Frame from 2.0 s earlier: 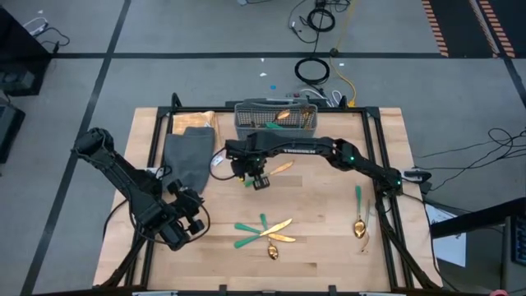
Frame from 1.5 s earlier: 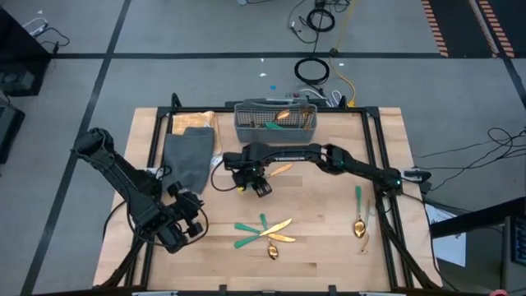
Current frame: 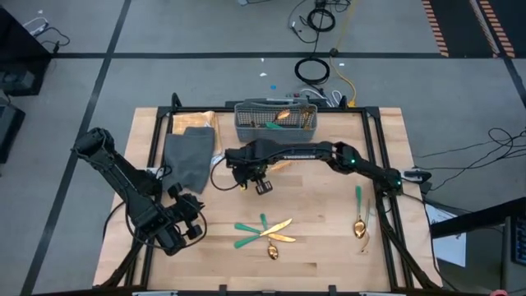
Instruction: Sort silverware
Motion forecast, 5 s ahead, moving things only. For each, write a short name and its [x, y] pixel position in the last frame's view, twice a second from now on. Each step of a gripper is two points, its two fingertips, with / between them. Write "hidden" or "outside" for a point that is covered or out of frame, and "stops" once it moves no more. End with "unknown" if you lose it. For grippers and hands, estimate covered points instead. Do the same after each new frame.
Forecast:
gold knife with green handle: [268, 173] [271, 148] [275, 123] [279, 109] [284, 111] [286, 115] [285, 120] [284, 126] stops
robot's right gripper: [253, 176]/[253, 176] [246, 136]/[246, 136] [259, 99]/[259, 99] [270, 99]/[270, 99] [284, 103]/[284, 103] [283, 110]/[283, 110] [283, 113]/[285, 106] [283, 163]/[281, 152] [267, 228]/[262, 216] [261, 247]/[255, 236] [258, 244]/[253, 234]

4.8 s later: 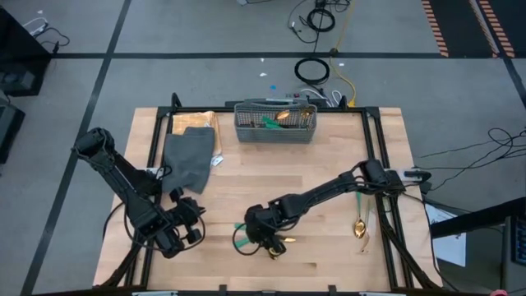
gold knife with green handle: [263, 234] [263, 234] [263, 232] [257, 197] [277, 148] [292, 114] [291, 108] [293, 108] [289, 113] [282, 121] [278, 125]
robot's right gripper: [259, 247]/[253, 236] [258, 238]/[255, 230] [256, 235]/[256, 235] [244, 204]/[244, 204] [276, 140]/[276, 140] [292, 109]/[292, 109] [283, 99]/[283, 99] [289, 104]/[289, 104] [289, 106]/[290, 103] [288, 111]/[288, 108] [279, 172]/[279, 166]

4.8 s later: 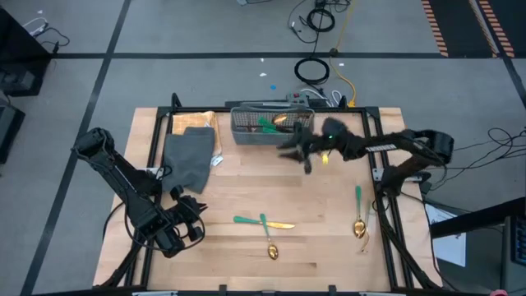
gold spoon with green handle: [359, 212] [359, 212] [359, 212] [359, 212] [359, 212] [346, 207] [320, 180] [292, 127] [281, 113] [278, 114] [271, 120]
robot's right gripper: [277, 154]/[276, 148] [291, 186]/[291, 180] [351, 205]/[356, 200] [355, 209]/[364, 204] [352, 214]/[361, 210] [351, 213]/[351, 213] [318, 189]/[318, 189] [294, 121]/[294, 121] [282, 112]/[282, 112] [282, 114]/[282, 114] [276, 120]/[270, 117]

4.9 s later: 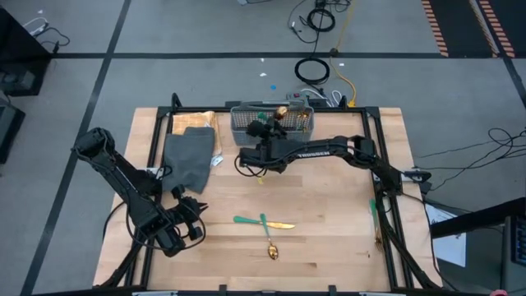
robot's left gripper: [207, 204]/[208, 207] [207, 204]/[208, 207] [207, 205]/[207, 207] [206, 205]/[207, 208] [207, 208]/[208, 211] [205, 211]/[206, 214] [202, 216]/[203, 219] stops
robot's right gripper: [276, 119]/[272, 117] [277, 118]/[270, 113] [289, 114]/[290, 107] [310, 193]/[314, 186] [289, 237]/[291, 228] [268, 236]/[273, 226] [261, 238]/[266, 228] [262, 237]/[268, 227] [263, 238]/[269, 228] [260, 242]/[266, 232] [271, 232]/[275, 221]

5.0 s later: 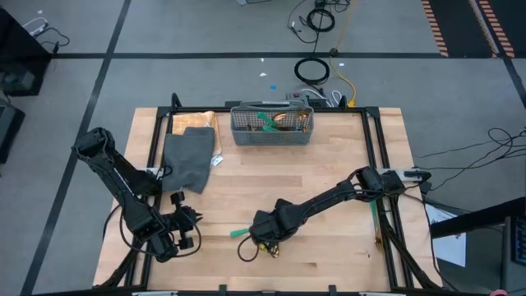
gold knife with green handle: [261, 228] [261, 228] [261, 228] [261, 228] [261, 220] [262, 212] [263, 206] [263, 205] [262, 204] stops
robot's right gripper: [271, 232]/[275, 221] [262, 230]/[264, 218] [252, 230]/[249, 218] [256, 234]/[253, 223] [263, 228]/[263, 227] [259, 220]/[259, 220] [249, 204]/[249, 204] [263, 204]/[263, 201] [258, 209]/[256, 199] [265, 207]/[263, 203] [266, 203]/[266, 203]

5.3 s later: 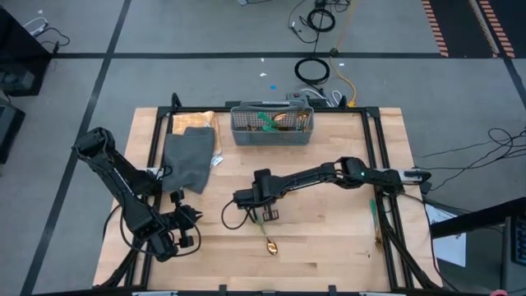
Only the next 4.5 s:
gold knife with green handle: [262, 200] [255, 164] [247, 128] [249, 105] [267, 103] [274, 105] [267, 118] [263, 128] hidden hidden
robot's right gripper: [266, 194]/[266, 194] [257, 175]/[257, 175] [249, 121]/[249, 121] [239, 100]/[239, 100] [260, 89]/[260, 89] [273, 98]/[273, 98] [274, 101]/[274, 101] [261, 115]/[263, 110] [237, 130]/[239, 121] [238, 123]/[238, 123]

